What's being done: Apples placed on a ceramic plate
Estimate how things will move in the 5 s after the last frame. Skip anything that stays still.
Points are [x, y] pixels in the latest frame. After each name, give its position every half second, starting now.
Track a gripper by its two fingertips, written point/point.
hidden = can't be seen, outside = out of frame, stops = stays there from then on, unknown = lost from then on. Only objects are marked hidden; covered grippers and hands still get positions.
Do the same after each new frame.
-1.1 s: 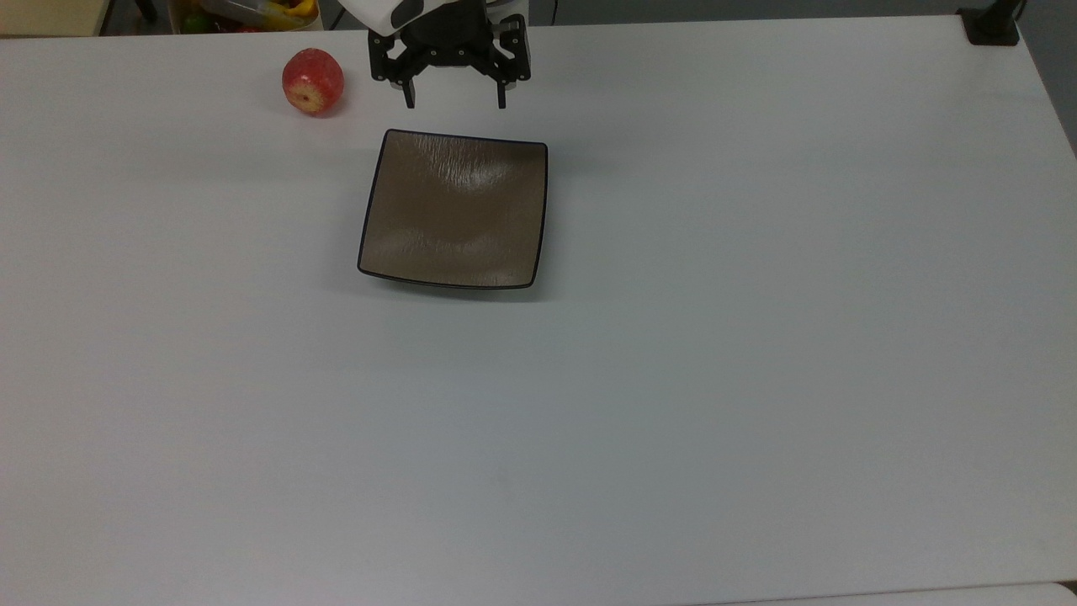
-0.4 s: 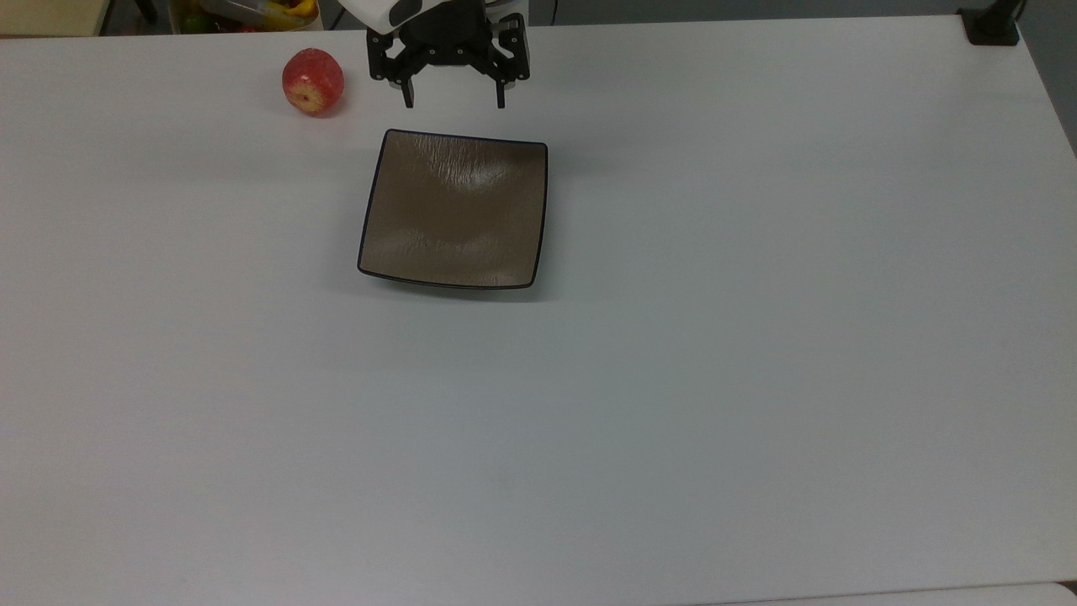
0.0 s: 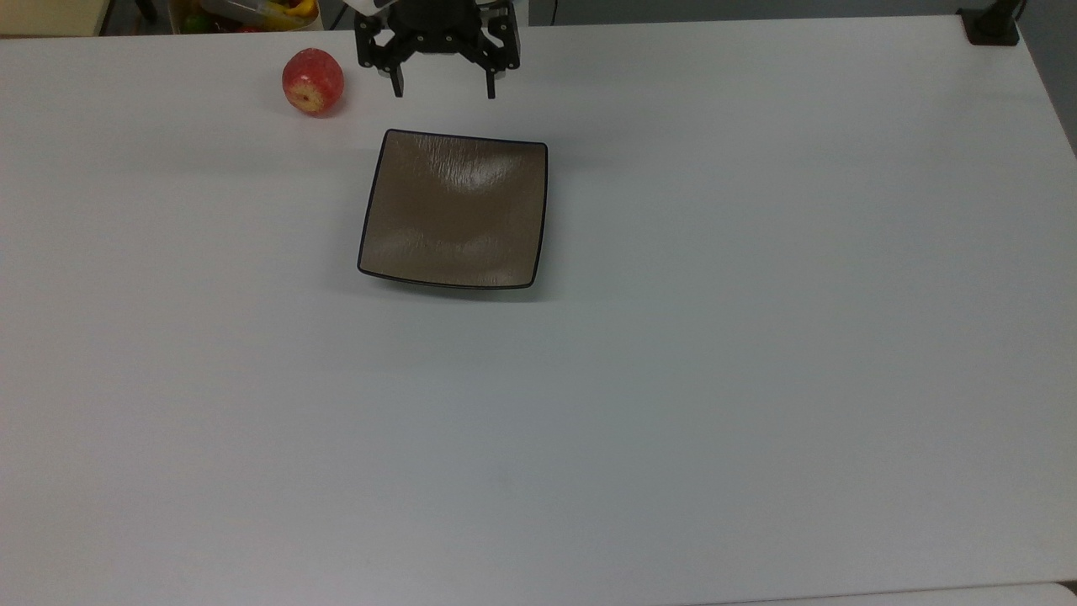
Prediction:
red apple: [313, 81] [313, 81] [313, 81] [313, 81] [313, 81] [313, 81] [313, 82] [307, 82] [320, 100] [389, 151] [489, 228]
gripper: [404, 90]/[488, 92] [366, 34]/[445, 37] [282, 6]/[358, 8] [265, 40]/[336, 40] [272, 55]/[340, 54] [280, 73]/[345, 71] [289, 76]/[338, 74] [275, 71]/[326, 70] [294, 86]/[349, 88] [357, 126]/[417, 128] [357, 127]/[430, 128]

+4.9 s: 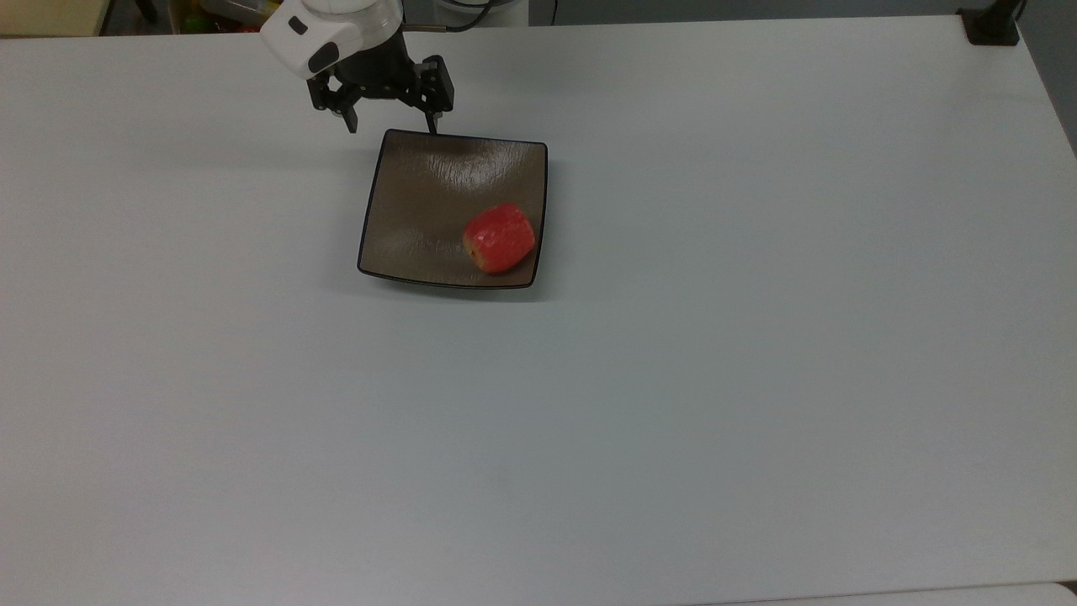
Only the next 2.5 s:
red apple: [500, 239] [427, 169] [471, 228] [463, 212] [452, 195] [465, 210]
gripper: [357, 127]/[430, 128] [356, 126]/[430, 127] [369, 102]/[451, 104] [465, 107]/[546, 104] [470, 133]/[548, 130] [449, 132]/[529, 132]

